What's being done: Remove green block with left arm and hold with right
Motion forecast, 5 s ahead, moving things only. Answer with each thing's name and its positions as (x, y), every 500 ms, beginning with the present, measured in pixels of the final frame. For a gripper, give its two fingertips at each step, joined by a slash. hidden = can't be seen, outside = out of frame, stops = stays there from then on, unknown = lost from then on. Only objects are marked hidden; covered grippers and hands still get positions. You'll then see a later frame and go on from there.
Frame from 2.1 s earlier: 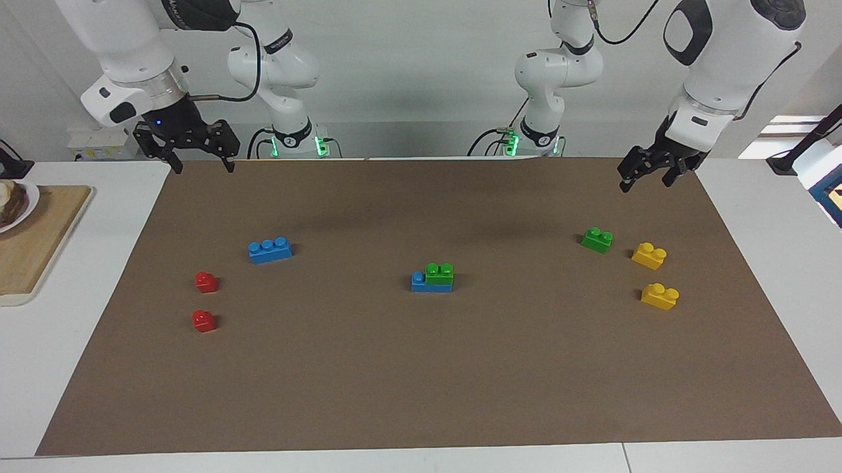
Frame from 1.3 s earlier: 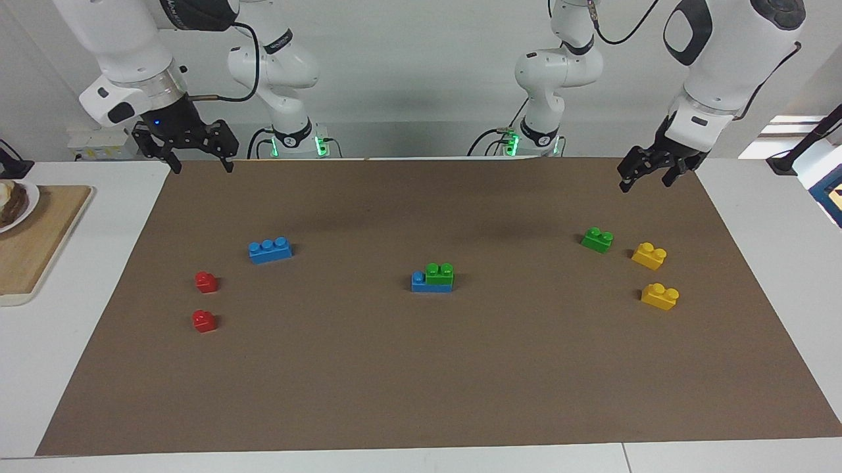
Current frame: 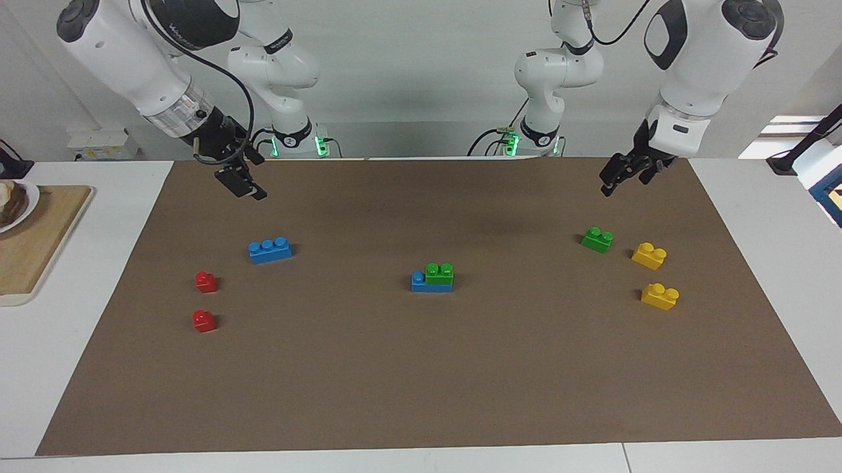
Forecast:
robot's left gripper: (611, 192)/(646, 181) (562, 199)/(577, 173) (525, 213)/(522, 185) (486, 244)/(480, 215) (463, 264)/(455, 233) (449, 277)/(440, 246) (450, 283)/(441, 253) (448, 287)/(438, 257) (448, 287)/(439, 257) (449, 287)/(439, 257) (450, 286)/(445, 270)
robot's right gripper: (259, 164)/(261, 196) (293, 190)/(292, 221) (332, 216)/(333, 248) (366, 236)/(366, 267) (387, 250)/(386, 282) (402, 259)/(400, 291) (418, 263)/(416, 293) (419, 266)/(417, 296) (426, 271)/(423, 294) (427, 279)/(426, 290) (427, 280)/(426, 291)

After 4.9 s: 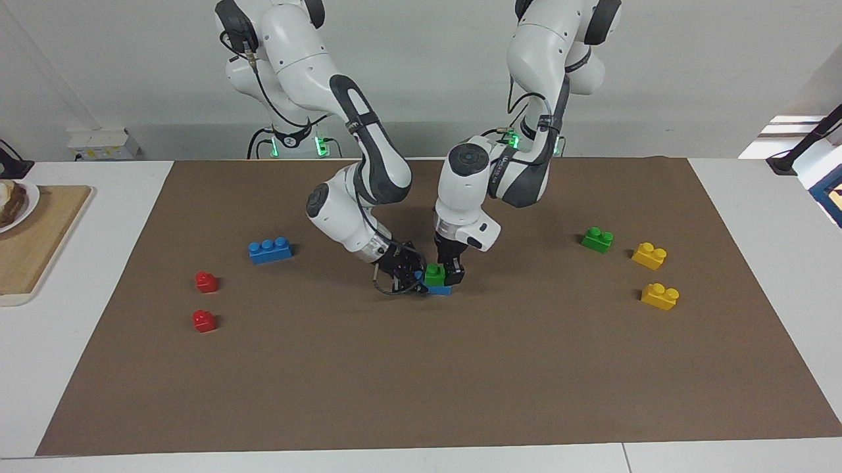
green block: (437, 275) (439, 275) (444, 266) (482, 259) (532, 257) (588, 258) (597, 267) (592, 276) stops
long blue block: (432, 284) (434, 284) (436, 284) (430, 285) (372, 290) (279, 297) (278, 298) (276, 304) stops
robot's left gripper: (449, 286)/(443, 266) (451, 285)/(447, 273) (456, 270)/(452, 259) (493, 257)/(489, 246) (560, 273)/(557, 261) (596, 269)/(598, 258) (605, 277)/(608, 267) (600, 287)/(603, 277) (606, 287)/(610, 278) (603, 292)/(613, 271) (610, 278)/(624, 255)
robot's right gripper: (427, 280)/(425, 291) (428, 280)/(427, 292) (430, 280)/(429, 291) (432, 281)/(431, 292) (352, 288)/(350, 301) (274, 294)/(272, 307) (274, 297)/(272, 309) (273, 301)/(271, 313) (273, 302)/(271, 314) (269, 295)/(265, 324) (258, 290)/(257, 318)

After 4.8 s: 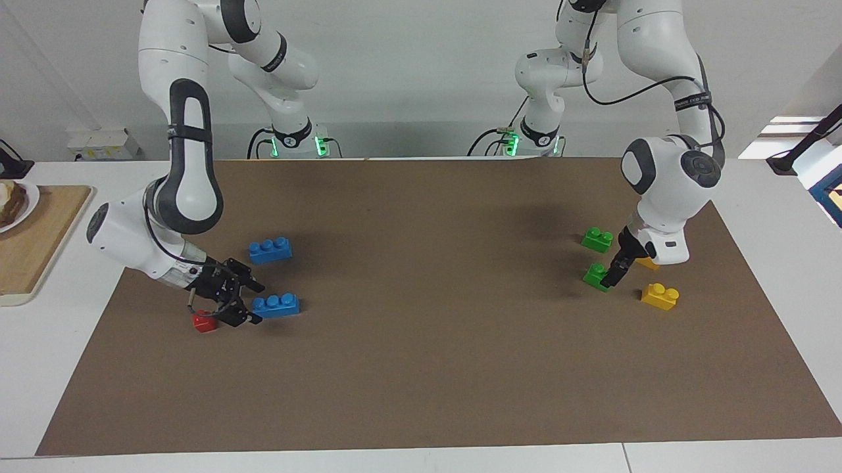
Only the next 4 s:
robot's left gripper: (606, 286)/(619, 261) (621, 257)/(644, 237) (631, 221)/(667, 213) (624, 198)/(665, 194) (623, 193)/(665, 191) stops
robot's right gripper: (263, 293)/(260, 321) (242, 280)/(245, 308) (210, 257)/(226, 277) (173, 209)/(209, 218) (163, 173)/(209, 173) stops

